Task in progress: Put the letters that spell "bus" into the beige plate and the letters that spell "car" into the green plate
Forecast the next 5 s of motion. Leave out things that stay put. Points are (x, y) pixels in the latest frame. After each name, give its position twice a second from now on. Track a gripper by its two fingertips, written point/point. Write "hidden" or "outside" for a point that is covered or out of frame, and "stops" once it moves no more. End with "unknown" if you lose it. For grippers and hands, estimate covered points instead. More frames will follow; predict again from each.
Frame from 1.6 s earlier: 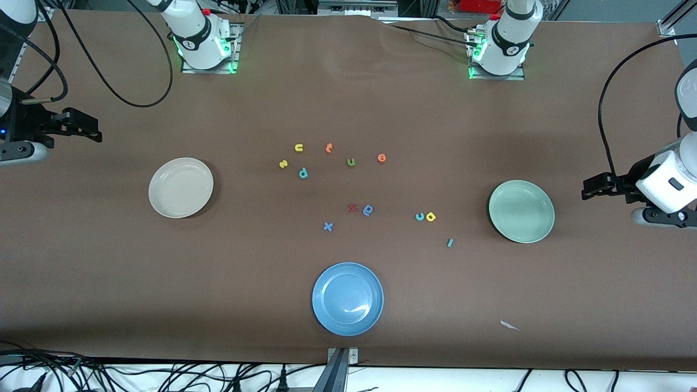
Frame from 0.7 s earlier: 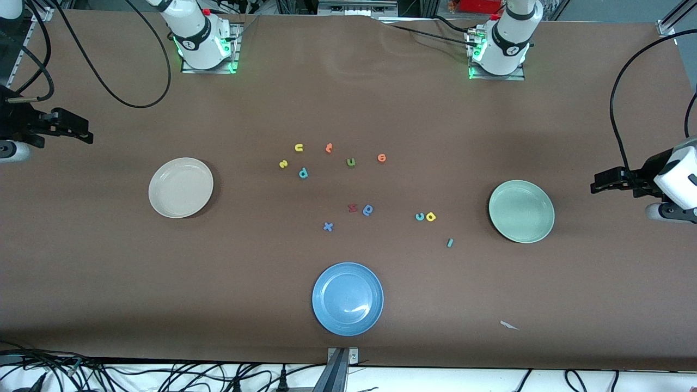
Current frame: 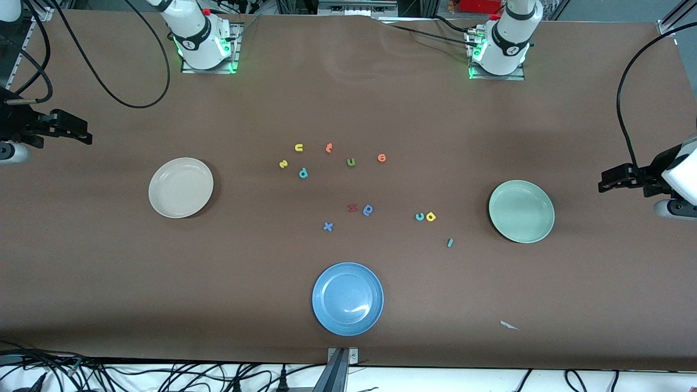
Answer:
robot's left gripper: (601, 188)/(643, 192) (599, 187)/(641, 192) (593, 186)/(635, 192) (593, 186)/(634, 192) (592, 186)/(634, 192) (592, 186)/(634, 192) (591, 186)/(632, 192) (588, 186)/(629, 192) (586, 187)/(627, 193) (584, 188)/(625, 194) (579, 188)/(619, 194)

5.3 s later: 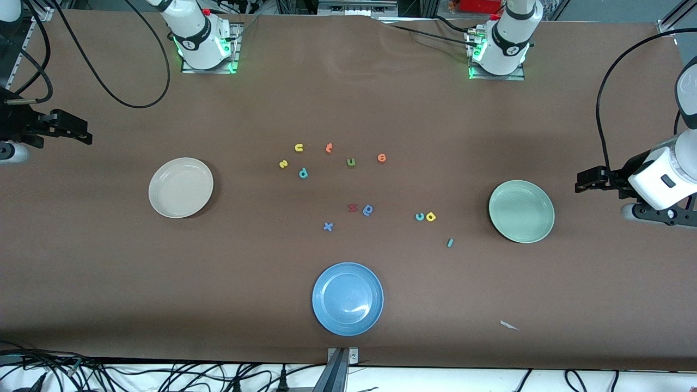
robot's left gripper: (578, 188)/(618, 194) (576, 189)/(616, 195) (576, 189)/(616, 195) (570, 192)/(610, 192) (544, 200)/(579, 189) (498, 219)/(524, 196) (457, 236)/(473, 209) (440, 234)/(452, 209) (430, 229)/(442, 204) (425, 226)/(436, 202) (426, 227)/(435, 208)

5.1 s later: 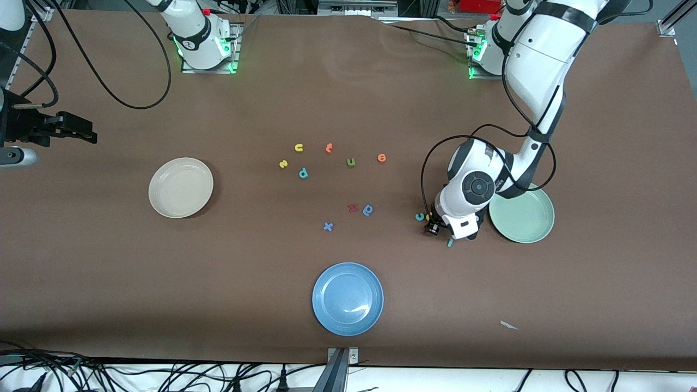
yellow letter a: (430, 217) hidden hidden hidden hidden hidden hidden (501, 199) (501, 199) hidden hidden
robot's left gripper: (427, 227)/(434, 208) (424, 226)/(431, 208) (425, 223)/(429, 214) (438, 235)/(441, 226) (490, 222)/(495, 214) (504, 205)/(511, 199) (498, 208)/(511, 196) (496, 232)/(515, 210) (467, 243)/(482, 218) (432, 234)/(443, 208) (420, 228)/(431, 204)
robot's right gripper: (52, 143)/(95, 140) (61, 145)/(104, 141) (85, 153)/(126, 149) (126, 162)/(165, 159) (156, 164)/(193, 162) (204, 167)/(238, 167) (240, 166)/(272, 166) (255, 168)/(283, 165) (267, 163)/(294, 159) stops

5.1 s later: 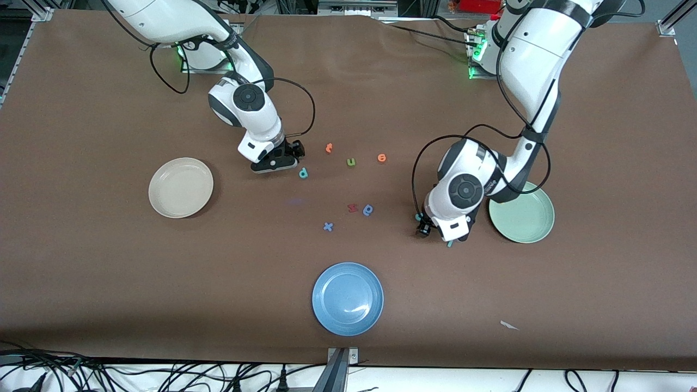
robot's left gripper: (419, 228)/(429, 204) (418, 229)/(425, 204) (418, 232)/(422, 207) (417, 232)/(420, 207) (416, 230)/(418, 208) (415, 230)/(418, 210) (416, 229)/(417, 215) (416, 227)/(417, 219) (417, 227)/(418, 220) (444, 241)/(445, 233) (515, 230)/(519, 222)
robot's right gripper: (270, 165)/(296, 161) (273, 166)/(297, 162) (275, 167)/(296, 163) (275, 167)/(294, 164) (277, 167)/(294, 163) (281, 165)/(292, 163) (278, 165)/(286, 163) (260, 168)/(269, 167) (220, 176)/(229, 174) (173, 182)/(183, 179) (172, 181)/(196, 175)

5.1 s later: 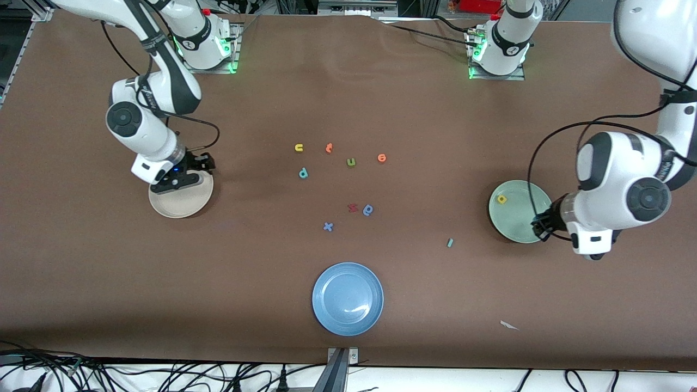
robot's left gripper: (534, 224)/(539, 218) (532, 211)/(539, 204) (523, 222)/(539, 208) (496, 236)/(521, 219) (452, 242)/(478, 230) (453, 246)/(480, 238) (437, 243)/(463, 237) (442, 243)/(458, 240) (444, 244)/(454, 241) (448, 244)/(451, 243) (471, 245)/(474, 244)
robot's right gripper: (186, 178)/(210, 173) (244, 161)/(267, 159) (281, 148)/(303, 148) (290, 144)/(311, 143) (288, 146)/(309, 144) (292, 147)/(309, 146) (294, 148)/(304, 148) (281, 155)/(289, 154) (230, 166)/(238, 164) (186, 173)/(194, 171) (178, 175)/(200, 168)

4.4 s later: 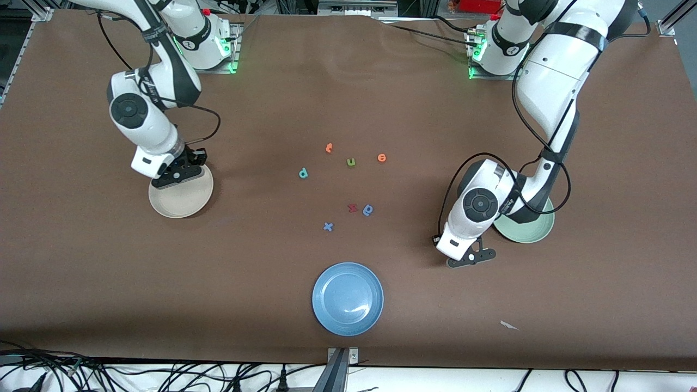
robot's left gripper: (448, 243)/(451, 242) (467, 247)/(470, 246) (508, 219)/(511, 218) (522, 210)/(525, 210) (515, 213)/(521, 212) (513, 220)/(538, 216) (546, 215)/(581, 208) (587, 194)/(631, 188) (582, 187)/(625, 183) (577, 187)/(620, 183) (576, 185)/(619, 182)
robot's right gripper: (188, 173)/(196, 171) (177, 175)/(200, 168) (222, 172)/(243, 166) (261, 171)/(282, 167) (286, 172)/(306, 168) (291, 172)/(312, 168) (294, 175)/(312, 171) (299, 176)/(308, 174) (280, 184)/(288, 183) (210, 192)/(219, 189) (170, 187)/(186, 182)

